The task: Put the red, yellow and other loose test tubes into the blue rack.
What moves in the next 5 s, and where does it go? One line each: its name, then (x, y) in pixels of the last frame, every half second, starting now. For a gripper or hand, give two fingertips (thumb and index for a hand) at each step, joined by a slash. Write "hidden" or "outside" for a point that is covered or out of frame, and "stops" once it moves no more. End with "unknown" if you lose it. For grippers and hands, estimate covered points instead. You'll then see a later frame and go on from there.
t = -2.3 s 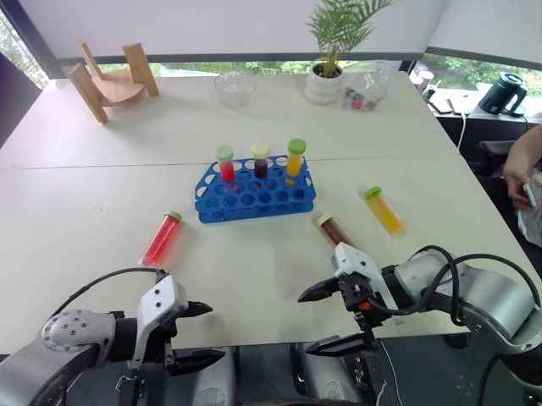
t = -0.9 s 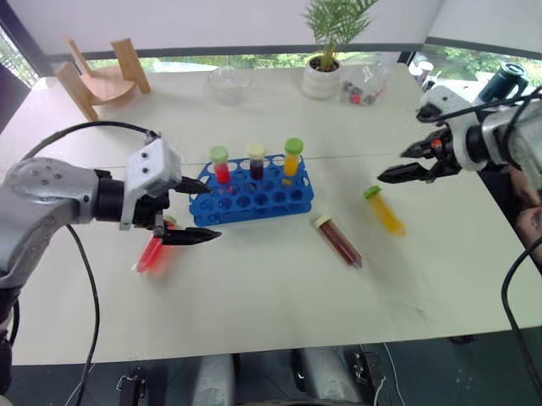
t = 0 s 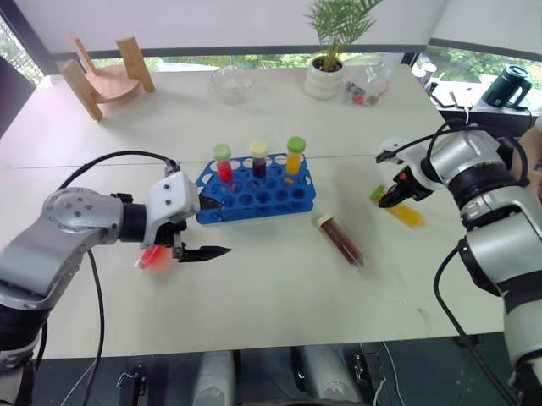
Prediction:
yellow test tube with green cap: (398, 208) (309, 172) (291, 161) (291, 165) (293, 170) (295, 183) (296, 186) (298, 187) (301, 187) (299, 187) (292, 186)
dark brown test tube with cream cap: (340, 240) (337, 238) (335, 238) (335, 238) (335, 238) (335, 238) (336, 238) (344, 236) (351, 235) (313, 205) (247, 165)
left gripper: (223, 205)/(231, 250) (180, 199)/(191, 235) (173, 196)/(185, 230) (173, 196)/(185, 229) (177, 196)/(189, 229) (180, 198)/(192, 231) (182, 199)/(193, 233) (192, 208)/(204, 245) (203, 217)/(214, 256) (193, 212)/(206, 249) (170, 198)/(183, 230)
right gripper: (387, 195)/(379, 206) (314, 152)/(295, 162) (300, 142)/(279, 149) (300, 149)/(279, 154) (303, 155)/(282, 160) (304, 162)/(280, 173) (324, 144)/(302, 178) (334, 175)/(317, 201) (344, 207)/(333, 225) (312, 192)/(299, 206) (253, 148)/(232, 161)
human hand on the left: outside (539, 191)/(537, 210) (537, 186)/(535, 206) (533, 184)/(532, 203) (535, 186)/(535, 206) (537, 188)/(534, 208) (539, 192)/(537, 211) (538, 197)/(538, 217) (538, 202)/(539, 223) (534, 202)/(531, 224) (526, 196)/(518, 215)
human hand on the right: outside (535, 217)/(523, 211) (532, 212)/(518, 205) (524, 211)/(511, 202) (524, 211)/(511, 202) (526, 211)/(517, 201) (535, 214)/(524, 206) outside outside outside (510, 222)/(494, 204)

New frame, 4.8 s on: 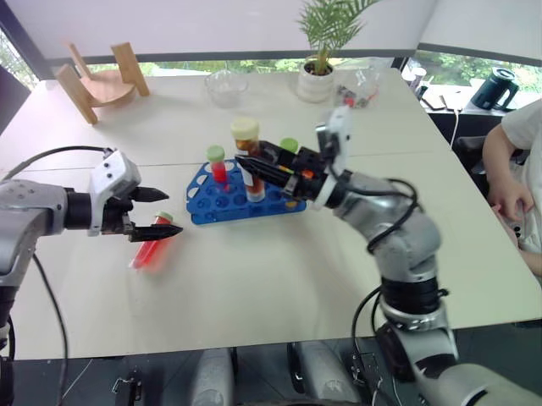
yellow test tube with green cap: (293, 186) (290, 186) (290, 186) (290, 186) (291, 185) (292, 184) (293, 184) (295, 183) (299, 183) (305, 184) (307, 184)
dark brown test tube with cream cap: (250, 160) (242, 173) (251, 174) (250, 182) (252, 187) (255, 188) (255, 188) (258, 187) (262, 186) (268, 186) (271, 186)
red test tube with green cap: (151, 241) (148, 242) (148, 242) (148, 242) (149, 242) (150, 242) (150, 242) (151, 237) (159, 210) (202, 153) (227, 172)
left gripper: (169, 197)/(184, 228) (170, 200)/(183, 233) (169, 200)/(184, 232) (171, 196)/(186, 229) (169, 188)/(185, 218) (164, 182)/(179, 207) (163, 206)/(169, 213) (158, 224)/(164, 234) (164, 198)/(173, 206) (196, 140)/(213, 146) (219, 160)/(237, 165)
right gripper: (257, 141)/(235, 156) (248, 159)/(229, 168) (257, 161)/(239, 170) (257, 169)/(238, 177) (258, 170)/(233, 185) (259, 172)/(233, 203) (253, 217)/(250, 269) (249, 225)/(245, 275) (273, 213)/(263, 255) (301, 188)/(291, 223) (295, 192)/(287, 228)
human hand on the left: (528, 199)/(519, 219) (523, 191)/(517, 209) (523, 195)/(513, 213) (524, 197)/(516, 216) (526, 197)/(518, 217) (528, 198)/(520, 217) (527, 199)/(519, 217) (533, 201)/(525, 220) (537, 206)/(531, 222) (539, 201)/(539, 216) (539, 201)/(540, 216)
human hand on the right: (511, 224)/(495, 206) (509, 219)/(492, 201) (510, 219)/(493, 202) (511, 220)/(494, 203) (513, 220)/(497, 203) (514, 221)/(498, 204) (514, 221)/(498, 205) (519, 224)/(503, 208) (523, 227)/(508, 211) outside outside

